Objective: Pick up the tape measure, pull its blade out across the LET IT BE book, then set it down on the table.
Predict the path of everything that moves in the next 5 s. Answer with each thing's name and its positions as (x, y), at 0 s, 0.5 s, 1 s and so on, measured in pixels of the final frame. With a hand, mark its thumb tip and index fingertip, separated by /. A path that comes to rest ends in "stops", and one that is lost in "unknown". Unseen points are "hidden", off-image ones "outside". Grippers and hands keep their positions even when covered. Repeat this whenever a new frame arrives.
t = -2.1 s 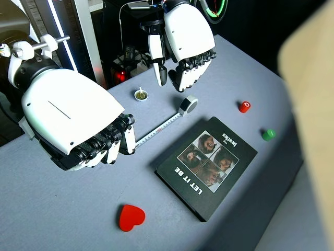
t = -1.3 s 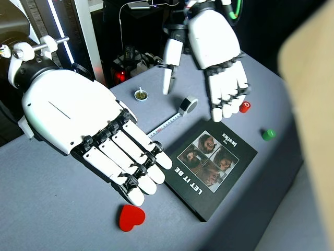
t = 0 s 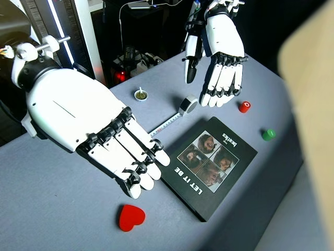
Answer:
grey tape measure: (188, 105) (188, 105) (188, 105) (188, 105) (188, 105) (188, 105) (188, 105) (187, 105) (186, 104) (184, 103) (182, 101)
right robot hand: (188, 81)/(204, 104) (190, 84)/(206, 105) (191, 86)/(208, 106) (191, 88)/(209, 107) (189, 90)/(206, 107) (187, 91)/(203, 108) (185, 93)/(199, 109) (183, 95)/(197, 111) (180, 96)/(193, 111) (179, 97)/(191, 110) (177, 97)/(188, 109)

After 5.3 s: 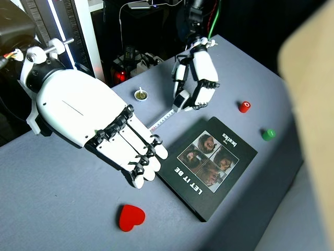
grey tape measure: (181, 100) (202, 101) (223, 101) (237, 100) (233, 98) (230, 98) (234, 98) (237, 98) stops
left robot hand: (125, 123)/(165, 156) (159, 127)/(189, 153) (193, 131)/(212, 151) (215, 132)/(227, 147) (213, 132)/(224, 146) (209, 133)/(218, 143) (204, 134)/(209, 140) (202, 136)/(207, 140) (202, 136)/(206, 140) (203, 138)/(208, 141) (204, 138)/(209, 143)
right robot hand: (176, 97)/(186, 108) (196, 97)/(207, 109) (216, 97)/(229, 109) (228, 96)/(243, 110) (224, 95)/(239, 108) (222, 94)/(236, 108) (225, 94)/(240, 108) (228, 95)/(242, 109) stops

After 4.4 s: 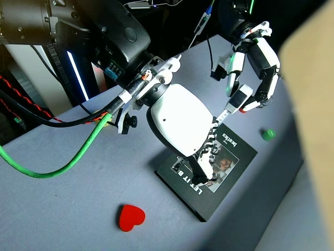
robot's right hand: (193, 150) (196, 151) (195, 153) (195, 153) (182, 149) (179, 154) (179, 154) (195, 150) (196, 153) stops

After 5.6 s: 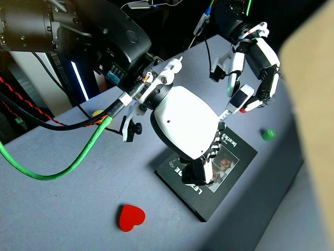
grey tape measure: (240, 98) (237, 99) (237, 99) (238, 99) (239, 99) (240, 99) (240, 99) (242, 99) (239, 100) (243, 100) (254, 99)
left robot hand: (201, 139)/(205, 143) (191, 148)/(195, 152) (182, 159)/(186, 164) (173, 173)/(177, 177) (164, 189)/(168, 193) (155, 216)/(159, 220) (148, 235)/(152, 240) (149, 232)/(153, 237) (156, 213)/(179, 245) (164, 178)/(200, 227) (168, 139)/(208, 188)
right robot hand: (231, 95)/(246, 109) (228, 96)/(243, 110) (228, 96)/(243, 110) (229, 96)/(244, 110) (229, 96)/(245, 110) (230, 96)/(246, 109) (230, 96)/(246, 109) (231, 96)/(247, 109) (230, 96)/(245, 109) (235, 96)/(249, 108) (246, 95)/(259, 105)

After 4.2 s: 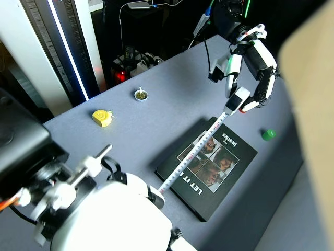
grey tape measure: (236, 101) (247, 100) (258, 98) (242, 96) (244, 95) (244, 97) (246, 100) (249, 102) stops
left robot hand: (161, 201)/(196, 250) (165, 162)/(203, 212) (170, 123)/(211, 173) (168, 116)/(205, 163) (167, 118)/(205, 163) (167, 117)/(204, 163) (167, 118)/(204, 162) (166, 120)/(203, 162) (166, 120)/(203, 163) stops
right robot hand: (229, 97)/(243, 109) (239, 96)/(253, 107) (250, 95)/(262, 104) (234, 92)/(247, 104) (235, 90)/(248, 104) (236, 93)/(249, 105) (238, 97)/(250, 109) (241, 99)/(253, 110) stops

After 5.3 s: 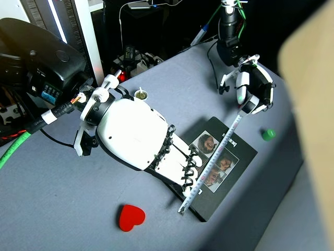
grey tape measure: (249, 106) (251, 105) (249, 105) (249, 104) (248, 104) (237, 102) (237, 89) (216, 90) (212, 92) (211, 93) (209, 95)
small red cylinder: hidden (244, 107) (244, 107) hidden hidden hidden (232, 98) (232, 97) (233, 97) (233, 97) (237, 97)
right robot hand: (241, 102)/(253, 112) (243, 102)/(255, 111) (242, 102)/(254, 111) (240, 102)/(253, 111) (239, 101)/(252, 111) (229, 99)/(241, 109) (229, 86)/(242, 97) (209, 86)/(220, 98) (206, 89)/(217, 100) (206, 89)/(217, 101) (216, 83)/(230, 103)

